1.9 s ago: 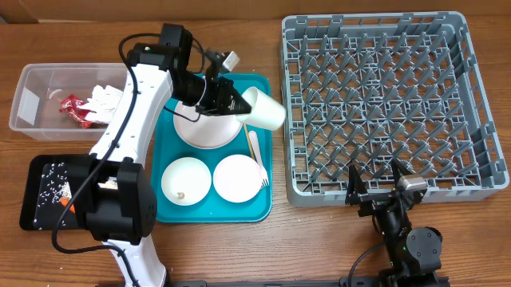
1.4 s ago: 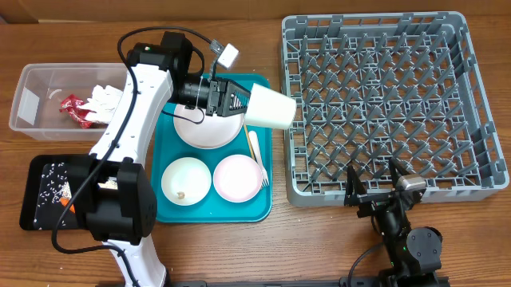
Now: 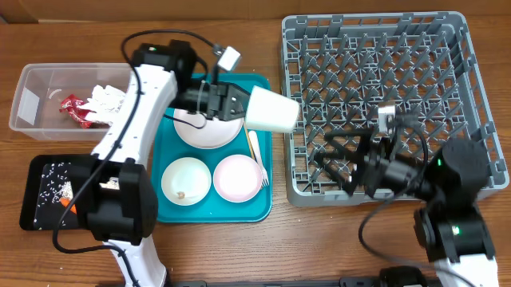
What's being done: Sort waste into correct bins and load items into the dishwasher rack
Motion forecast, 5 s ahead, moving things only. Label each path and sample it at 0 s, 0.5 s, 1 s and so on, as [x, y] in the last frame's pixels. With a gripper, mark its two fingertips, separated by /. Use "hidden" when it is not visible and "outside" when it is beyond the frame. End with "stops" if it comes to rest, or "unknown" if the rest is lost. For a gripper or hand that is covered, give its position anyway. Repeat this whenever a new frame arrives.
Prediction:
white cup: [272, 110] [269, 111] [290, 127] [302, 137] [302, 137] [302, 136] [302, 135] [301, 132] [302, 130] [302, 129] [345, 95]
robot's left gripper: [265, 105]/[265, 105] [261, 106]/[261, 106] [284, 120]/[284, 120] [298, 129]/[298, 129] [298, 129]/[298, 129] [298, 128]/[298, 128] [298, 128]/[298, 128] [297, 127]/[297, 128] [296, 129]/[296, 130] [281, 120]/[281, 123] [263, 123]/[267, 126]
robot's right gripper: [316, 155]/[327, 134] [344, 143]/[347, 127] [345, 160]/[343, 133] [333, 164]/[332, 136] [332, 162]/[332, 133] [306, 162]/[309, 129] [306, 150]/[311, 123] [307, 144]/[311, 124] [308, 141]/[312, 120] [309, 140]/[313, 119] [350, 106]/[356, 92]

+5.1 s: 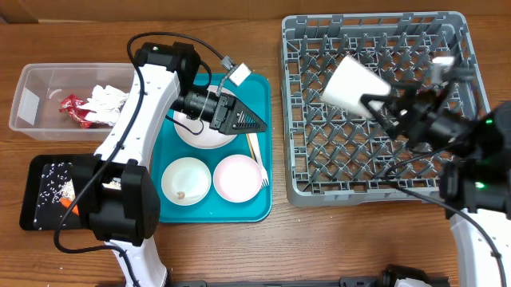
white cup: [355, 87] [399, 46] [401, 40] [403, 45] [413, 96] [419, 138] [417, 141] [418, 143] [410, 152] [409, 151] [409, 144]
robot's left gripper: [262, 123]/[266, 126] [260, 126]/[265, 130] [258, 127]/[264, 131] [254, 129]/[262, 135] [250, 129]/[263, 138] [229, 130]/[247, 147] [204, 114]/[225, 139] stops
robot's right gripper: [363, 96]/[369, 83] [414, 56]/[415, 45] [433, 9]/[431, 10] [404, 56]/[422, 68] [419, 116]/[445, 130] [413, 125]/[439, 137] [413, 126]/[438, 137] [413, 130]/[438, 141] [406, 137]/[430, 147] [405, 136]/[428, 146] [406, 129]/[429, 139]

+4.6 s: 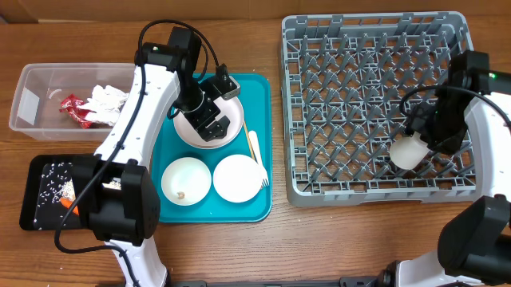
white cup: [409, 151] [410, 143] [409, 142] [407, 145] [407, 145] [397, 146] hidden hidden hidden [397, 146] [397, 146]
robot's left gripper: [203, 110]/[224, 136] [203, 110]/[224, 136] [203, 110]/[224, 135] [203, 110]/[224, 135] [203, 110]/[224, 135] [203, 110]/[224, 136] [203, 110]/[224, 135] [203, 110]/[224, 135] [206, 91]/[228, 118] [171, 65]/[203, 89] [53, 46]/[104, 47]
robot's right gripper: [405, 135]/[429, 145] [406, 127]/[430, 137] [405, 127]/[429, 137] [404, 129]/[427, 140] [402, 129]/[429, 141] [400, 129]/[430, 143] [398, 114]/[425, 125] [330, 132]/[356, 133] [278, 155]/[303, 149] [255, 183]/[279, 174] [249, 185]/[272, 176]

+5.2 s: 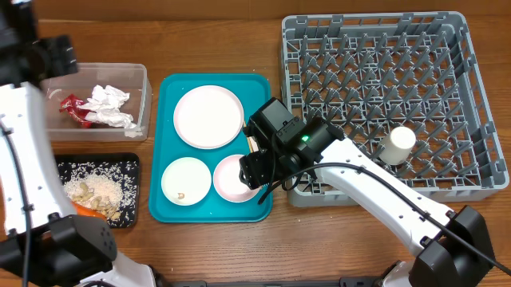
robot's left gripper: [12, 64]/[65, 55] [22, 69]/[66, 54] stops
robot's right gripper: [243, 180]/[266, 171] [242, 170]/[263, 161] [242, 173]/[262, 162] [243, 169]/[259, 158] [243, 170]/[258, 160] [249, 172]/[259, 165] [250, 173]/[260, 165] [251, 172]/[259, 165] [250, 168]/[256, 164] [253, 170]/[258, 166] [255, 168]/[255, 168]

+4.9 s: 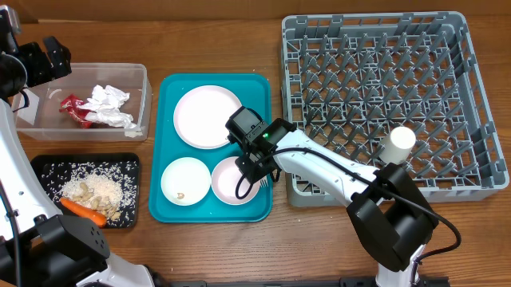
pink bowl: [236, 180] [235, 179] [239, 180] [251, 167] [312, 144] [393, 119] [404, 130] [392, 131] [376, 122] [369, 125] [361, 129]
robot's right gripper: [255, 168]/[255, 168] [255, 167]/[255, 167] [260, 167]/[260, 166] [278, 153]/[278, 153] [356, 134]/[356, 134] [426, 141]/[426, 141] [420, 146]/[421, 146] [402, 138]/[402, 138] [387, 117]/[388, 117] [380, 118]/[380, 118] [370, 124]/[370, 124]

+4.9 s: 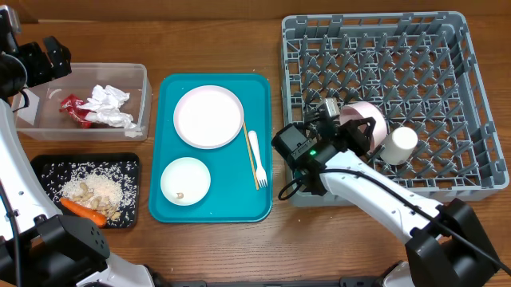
pink bowl: [363, 127] [351, 137] [344, 144] hidden hidden hidden [333, 155] stops
robot's right gripper: [373, 123]/[373, 123] [362, 132]/[362, 132] [365, 148]/[367, 146] [374, 167]/[380, 164] [330, 151]/[365, 151] [254, 146]/[277, 140] [221, 165]/[242, 158] [199, 171]/[218, 163] [201, 182]/[217, 174] [206, 177]/[215, 173] [208, 175]/[216, 171]

